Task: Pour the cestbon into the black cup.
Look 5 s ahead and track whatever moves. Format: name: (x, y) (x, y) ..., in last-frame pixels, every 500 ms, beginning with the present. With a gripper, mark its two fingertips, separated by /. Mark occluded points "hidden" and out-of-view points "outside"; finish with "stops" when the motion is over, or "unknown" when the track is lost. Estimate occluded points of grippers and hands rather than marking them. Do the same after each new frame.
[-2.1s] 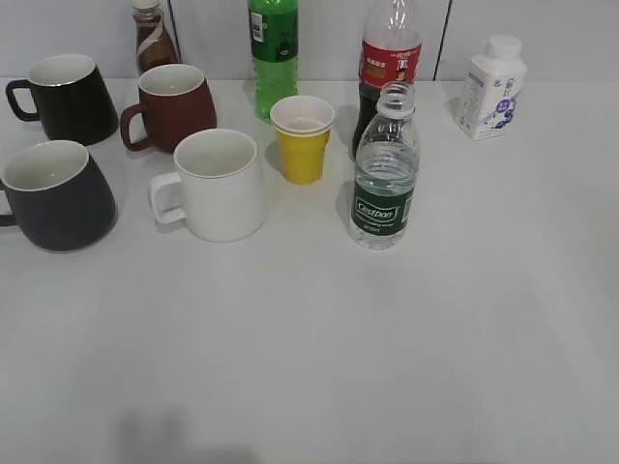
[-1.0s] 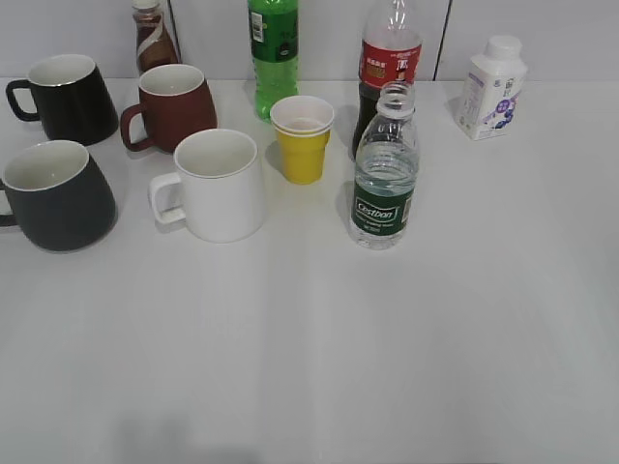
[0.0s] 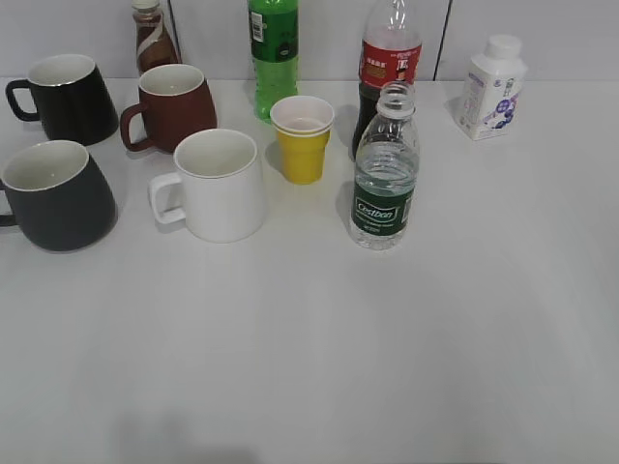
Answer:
dark gray-black mug: (55, 196) (55, 196) (54, 195) (53, 192) (45, 183) (29, 150) (23, 142) (25, 141) (72, 158) (120, 176) (163, 198)
Cestbon water bottle: (385, 170) (385, 170) (385, 170) (385, 170) (385, 170) (385, 170) (385, 170) (385, 169) (375, 136) (366, 102) (345, 82)
robot's left gripper: outside outside outside outside/(2, 185) outside outside outside outside outside (30, 116)/(35, 119) (131, 153)/(135, 157)
robot's right gripper: outside outside outside outside outside (599, 90)/outside outside (436, 216)/(503, 183) (366, 202)/(424, 186) (353, 190)/(392, 177) (319, 110)/(343, 57)

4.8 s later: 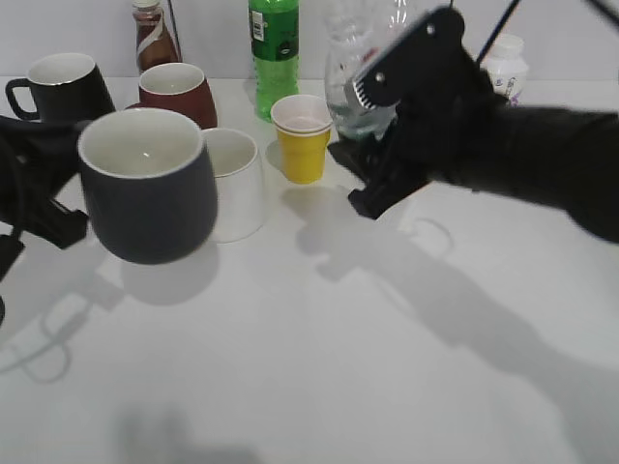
dark gray-black mug: (144, 185) (183, 212) (201, 227) (201, 233) (200, 236) (199, 236) (199, 232) (112, 160) (57, 124) (73, 160) (90, 196)
Cestbon water bottle: (361, 85) (329, 78) (308, 55) (302, 32) (300, 24) (296, 25) (302, 53) (373, 60) (425, 65) (434, 81) (442, 98)
robot's left gripper: (89, 135)/(94, 138) (139, 158)/(144, 162) (159, 169)/(164, 173) (154, 171)/(158, 175) (154, 172)/(158, 176) (151, 171)/(155, 175) (152, 167)/(156, 171) (82, 106)/(88, 109) outside (33, 178)/(38, 179) (32, 173)/(50, 176)
robot's right gripper: (340, 147)/(374, 112) (306, 102)/(314, 40) (302, 80)/(301, 17) (301, 36)/outside (302, 30)/outside (296, 29)/outside (291, 83)/(300, 22) (318, 58)/(361, 33) (391, 127)/(432, 114) stops

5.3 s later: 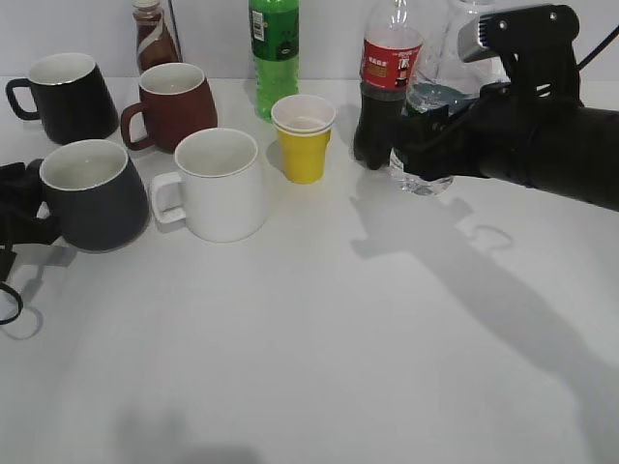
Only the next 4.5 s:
Cestbon water bottle: (442, 98) (442, 99) (440, 129) (425, 164) (421, 165) stops
robot's left gripper: (25, 171)/(48, 175) (11, 171)/(35, 176) outside/(18, 173) outside outside outside stops
robot's right gripper: (393, 130)/(434, 118) (393, 130)/(434, 118) (396, 169)/(434, 156) (383, 191)/(430, 171) (408, 90)/(472, 66) outside outside stops

